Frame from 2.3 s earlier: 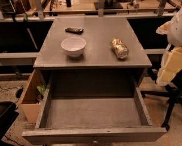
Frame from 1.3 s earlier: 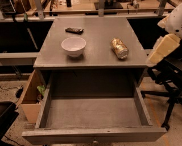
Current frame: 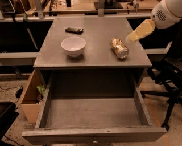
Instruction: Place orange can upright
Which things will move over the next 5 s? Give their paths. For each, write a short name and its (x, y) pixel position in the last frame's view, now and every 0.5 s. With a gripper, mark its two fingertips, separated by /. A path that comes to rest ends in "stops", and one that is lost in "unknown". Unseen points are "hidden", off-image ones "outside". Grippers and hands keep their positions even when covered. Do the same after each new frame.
robot gripper: (128, 41)/(147, 26) (125, 37)/(148, 26) (120, 37)/(149, 30) (114, 36)/(148, 33) (111, 34)/(146, 32) (109, 33)/(144, 31) (107, 36)/(142, 35) (106, 40)/(141, 39) (106, 41)/(140, 39) (105, 42)/(138, 37) (104, 43)/(137, 38)

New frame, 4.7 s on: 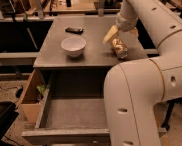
orange can: (119, 48) (119, 48) (119, 48) (120, 48) (121, 48) (122, 48) (122, 47) (122, 46) (125, 43) (136, 38) (142, 38)
robot gripper: (104, 42)/(137, 36) (105, 43)/(137, 39) (105, 44)/(137, 41) (107, 46)/(136, 43) (109, 48)/(132, 44) (112, 49)/(129, 45) (113, 49)/(127, 44) (114, 48)/(128, 43) (116, 44)/(131, 40) (126, 38)/(137, 34) (131, 37)/(136, 33)

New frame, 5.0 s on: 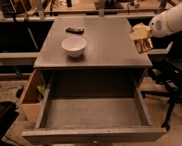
orange can: (142, 38) (141, 40) (146, 36) (148, 30) (150, 23) (147, 29) (144, 35) (139, 42) (134, 46) (133, 47) (133, 47)
robot gripper: (131, 37)/(136, 33) (132, 38)/(136, 33) (137, 35)/(141, 28) (140, 31)/(144, 21) (142, 27)/(148, 14) (139, 32)/(145, 21) (136, 36)/(143, 28) (132, 42)/(139, 34) (128, 47)/(133, 39) (127, 47)/(132, 40) (126, 49)/(132, 40)

